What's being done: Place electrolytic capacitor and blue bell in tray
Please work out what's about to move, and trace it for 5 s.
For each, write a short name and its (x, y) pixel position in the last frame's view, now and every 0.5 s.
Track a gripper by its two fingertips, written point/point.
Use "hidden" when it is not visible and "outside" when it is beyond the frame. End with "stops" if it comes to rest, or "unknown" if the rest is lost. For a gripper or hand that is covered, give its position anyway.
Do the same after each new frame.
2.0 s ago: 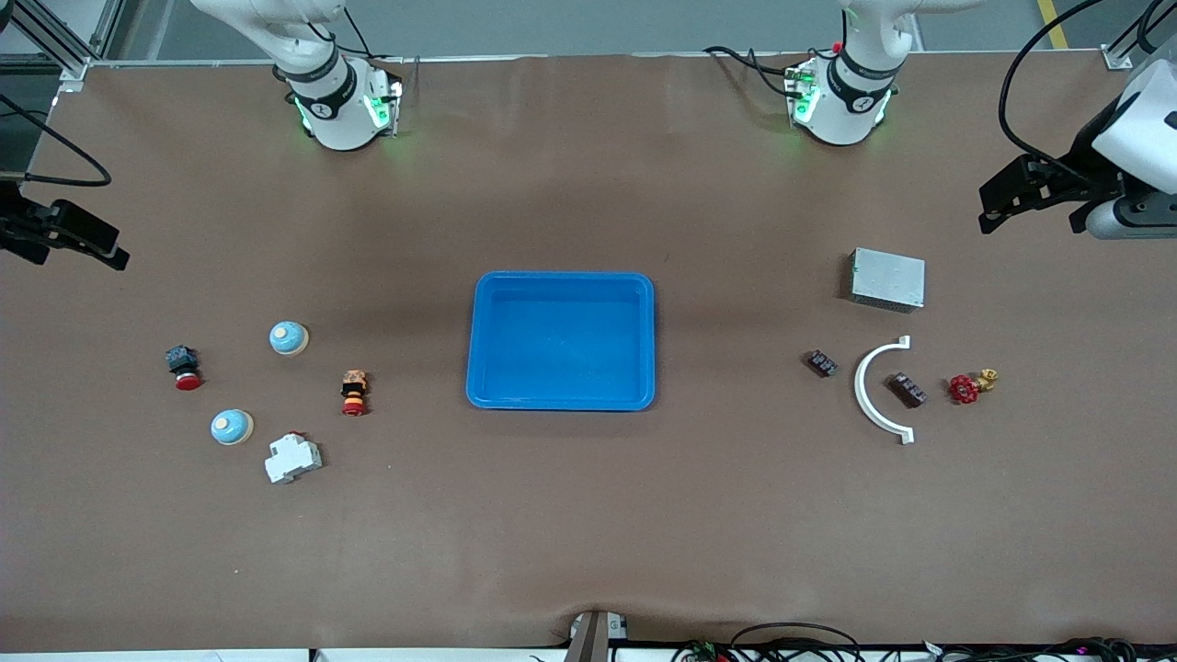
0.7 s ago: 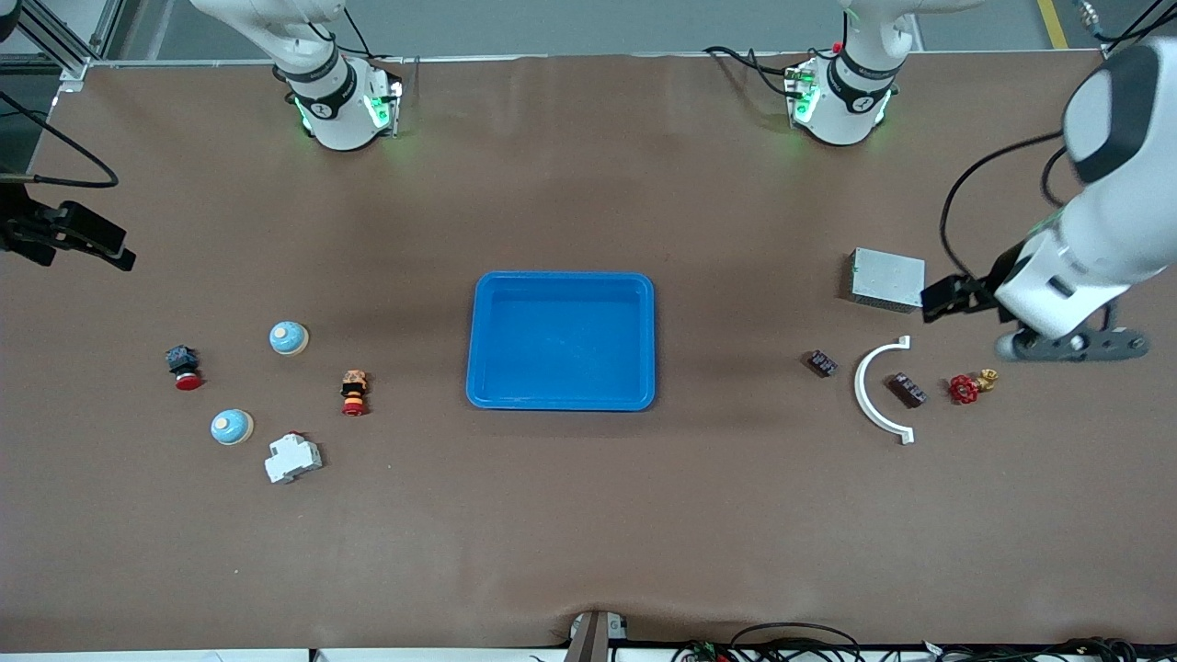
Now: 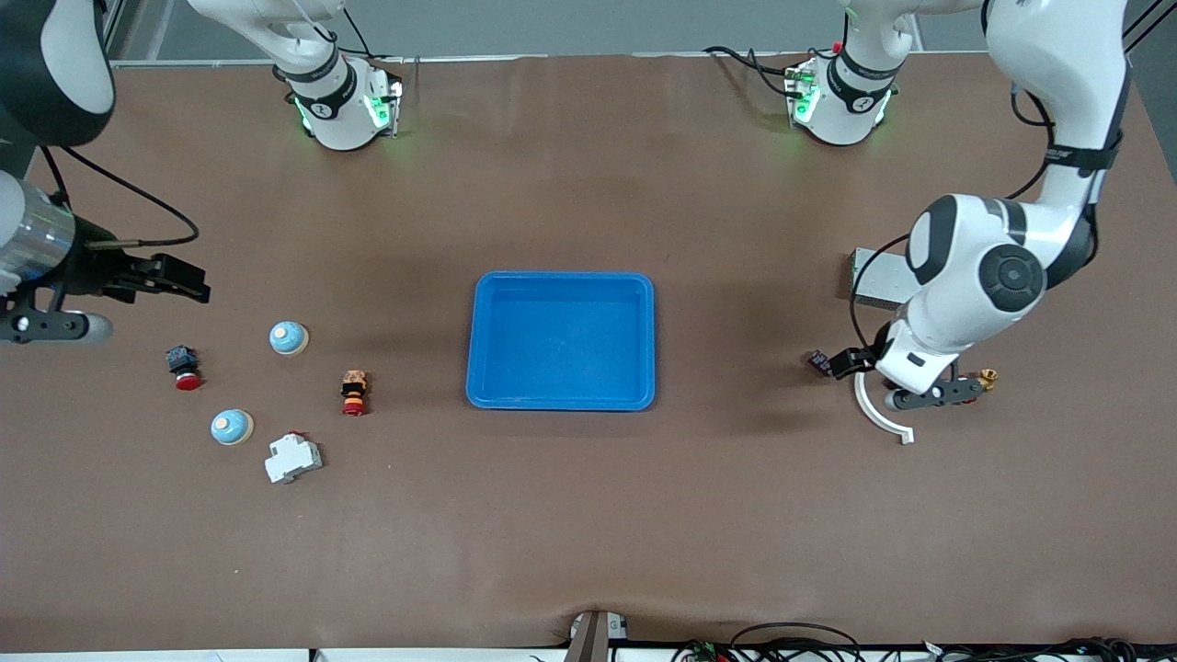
blue bell: (289, 338) (289, 338) (289, 338) (289, 338) (289, 338) (289, 338) (289, 338) (289, 338) (289, 338) (301, 336) (351, 324)
black electrolytic capacitor: (820, 364) (820, 364) (820, 364) (820, 364) (817, 362) (756, 341) (684, 316) (623, 297) (613, 304) stops
robot's left gripper: (840, 375)/(890, 367) (820, 366)/(861, 347) (815, 368)/(849, 350) (815, 366)/(839, 353) (815, 367)/(829, 360) (760, 358)/(773, 350) (672, 329)/(685, 319) (622, 300)/(634, 290) (612, 301)/(624, 290) (607, 315)/(619, 305) (605, 333)/(632, 309)
robot's right gripper: (137, 296)/(205, 295) (179, 312)/(244, 310) (231, 366)/(288, 365) (220, 400)/(272, 392) (232, 389)/(280, 378) (238, 365)/(285, 355) (247, 356)/(293, 346) (258, 351)/(303, 341) (266, 344)/(305, 335) (272, 342)/(303, 335) (290, 322)/(322, 318)

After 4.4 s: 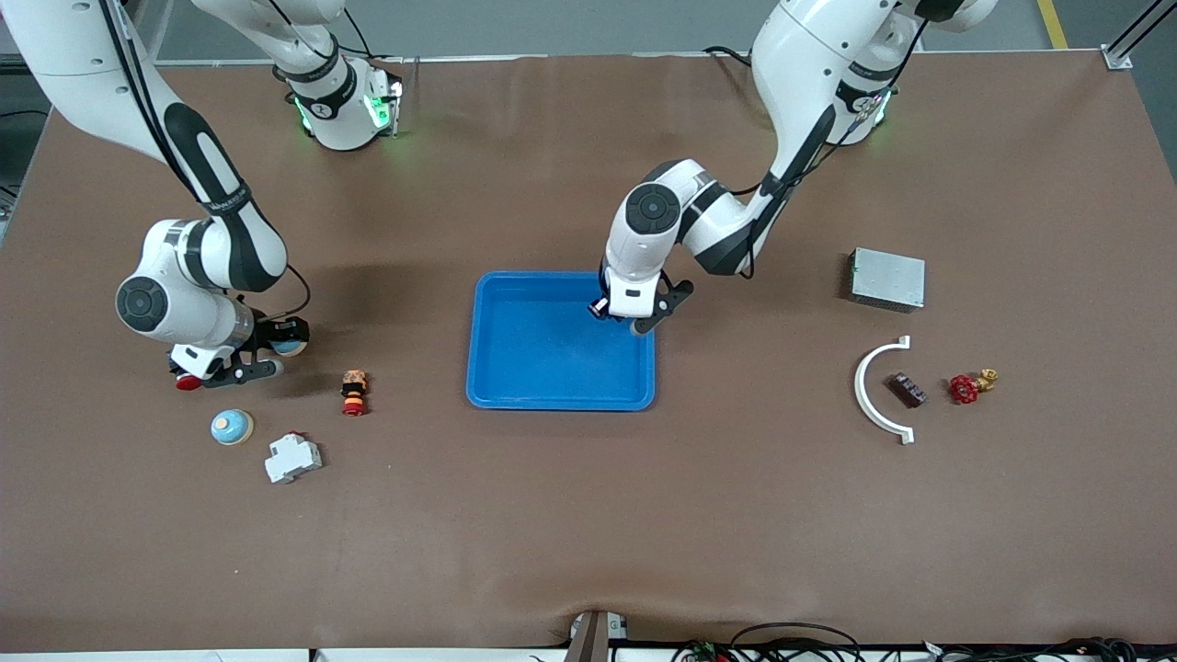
blue bell: (289, 338) (338, 327) (388, 316) (447, 309) (506, 315) stops
black electrolytic capacitor: (907, 390) (907, 390) (907, 390) (907, 390) (907, 390) (907, 390) (907, 390) (907, 390) (909, 395) (913, 406) (891, 416)
robot's left gripper: (606, 313)/(618, 303) (605, 327)/(626, 308) (632, 340)/(666, 307) (683, 364)/(720, 330) (771, 390)/(811, 358) (878, 402)/(919, 372) (929, 399)/(964, 367) (904, 403)/(937, 373) (895, 395)/(918, 374) (904, 397)/(916, 387) (885, 417)/(899, 409)
robot's right gripper: (272, 343)/(303, 336) (281, 325)/(312, 321) (340, 316)/(374, 319) (432, 309)/(467, 317) (489, 310)/(522, 317) (490, 309)/(522, 316) (491, 313)/(522, 320) (496, 310)/(528, 317) (491, 294)/(538, 302) (410, 293)/(463, 287) (267, 359)/(319, 338)

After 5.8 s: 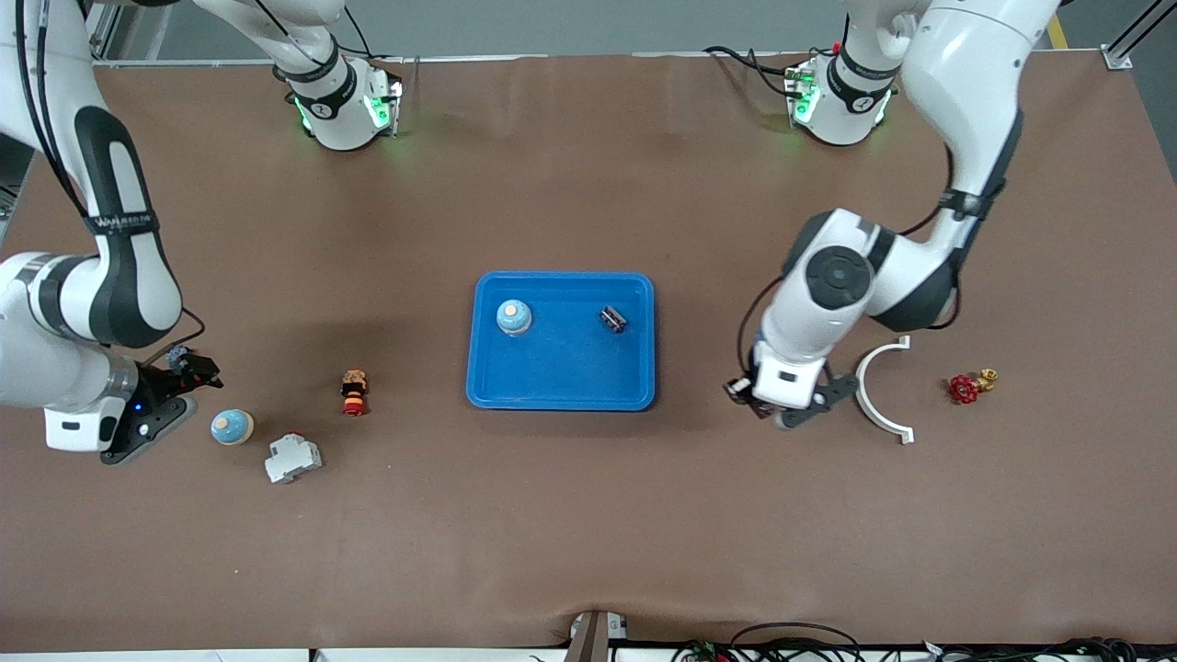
blue bell: (232, 427) (232, 427) (233, 426) (235, 425) (242, 420) (261, 408) (279, 396) (334, 375) (451, 343) (508, 335) (508, 351)
black electrolytic capacitor: (752, 401) (667, 379) (643, 377) (620, 375) (606, 373) stops
robot's left gripper: (743, 400)/(759, 391) (657, 380)/(671, 369) (588, 364)/(597, 351) (592, 366)/(600, 352) (610, 400)/(632, 359) (721, 433)/(753, 387) (853, 395)/(898, 349) (897, 360)/(949, 320) (932, 306)/(997, 278) (1006, 251)/(1081, 236) (1025, 234)/(1101, 219)
robot's right gripper: (171, 419)/(217, 384) (182, 436)/(223, 402) (196, 442)/(236, 408) (211, 443)/(249, 410) (219, 435)/(256, 402) (224, 431)/(249, 407) (234, 412)/(260, 390) (323, 375)/(352, 363) (446, 332)/(478, 331) (499, 331)/(532, 334) (492, 350)/(525, 355)

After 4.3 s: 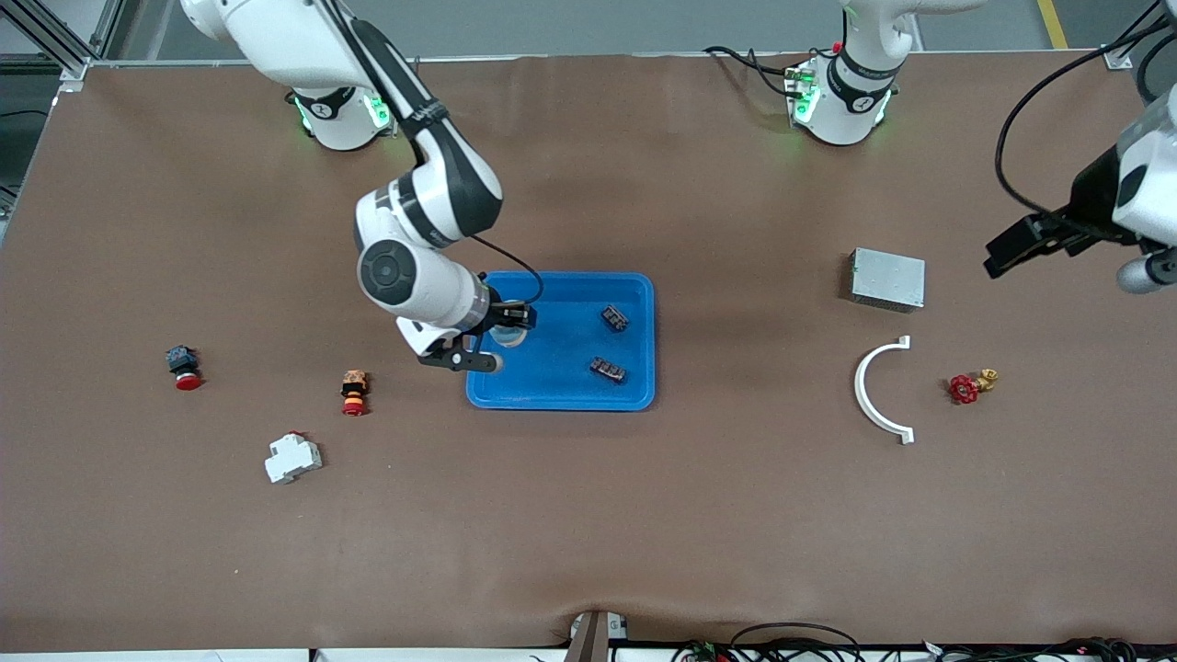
blue bell: (508, 329) (508, 345) (508, 360) stops
robot's left gripper: (992, 271)/(1063, 250) (1010, 238)/(1086, 225) (1038, 218)/(1116, 204) (1035, 201)/(1117, 196) (1031, 202)/(1113, 198) (1029, 203)/(1111, 199) (1009, 203)/(1090, 200) (984, 203)/(1064, 198) (989, 196)/(1070, 192) (996, 196)/(1078, 191) (989, 203)/(1070, 198)
robot's right gripper: (495, 319)/(528, 322) (493, 348)/(525, 353) (493, 352)/(525, 356) (492, 356)/(524, 361) (486, 359)/(527, 364) (462, 341)/(512, 346) (354, 318)/(412, 316) (238, 300)/(301, 300) (127, 295)/(191, 295) (108, 296)/(172, 297) (104, 304)/(167, 307)

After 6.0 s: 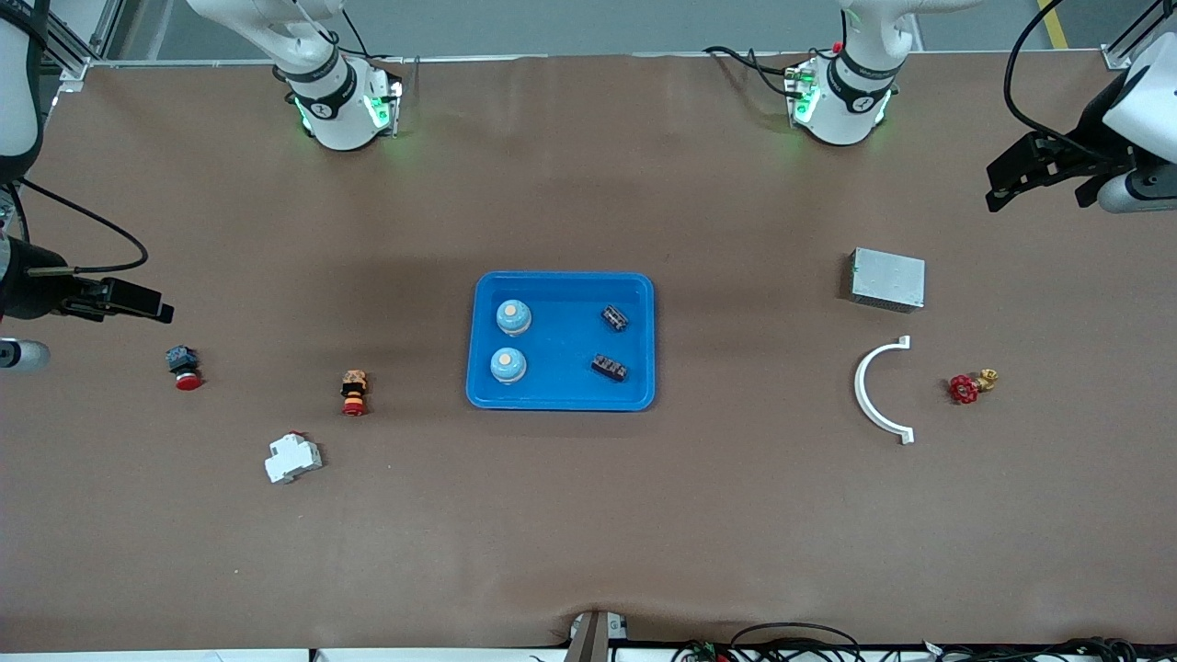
robot's right gripper: (107, 314)/(170, 315) (101, 317)/(165, 318) (77, 318)/(143, 320) (54, 316)/(125, 319) (45, 315)/(119, 319) (45, 315)/(118, 319) (46, 316)/(119, 319) (47, 316)/(121, 319) (49, 315)/(122, 319) (55, 311)/(128, 314) (77, 278)/(145, 279)

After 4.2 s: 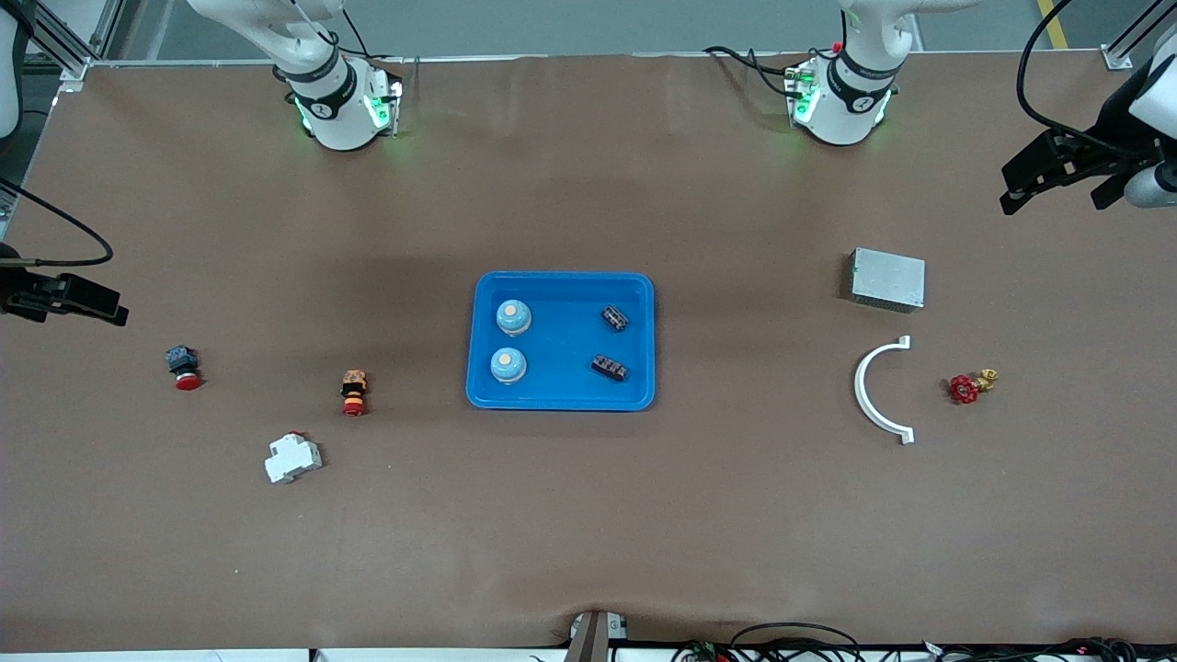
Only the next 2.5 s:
robot's right gripper: (49, 315)/(123, 319) (71, 300)/(140, 302) (75, 277)/(142, 278) (66, 289)/(134, 292) (73, 293)/(140, 296) (45, 265)/(125, 270)

